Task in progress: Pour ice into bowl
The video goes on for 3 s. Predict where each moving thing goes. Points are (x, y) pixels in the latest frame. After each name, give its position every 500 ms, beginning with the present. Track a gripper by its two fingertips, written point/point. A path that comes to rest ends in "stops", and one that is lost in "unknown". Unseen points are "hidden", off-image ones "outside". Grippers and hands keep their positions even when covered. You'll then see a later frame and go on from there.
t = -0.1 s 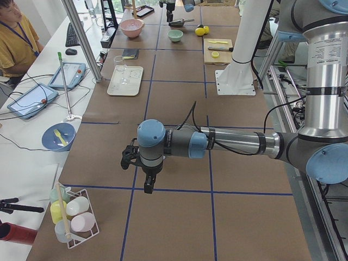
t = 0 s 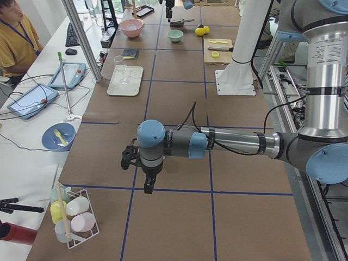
robot's right gripper: (169, 22)/(167, 18) (169, 6)/(168, 1) (174, 4)/outside stops

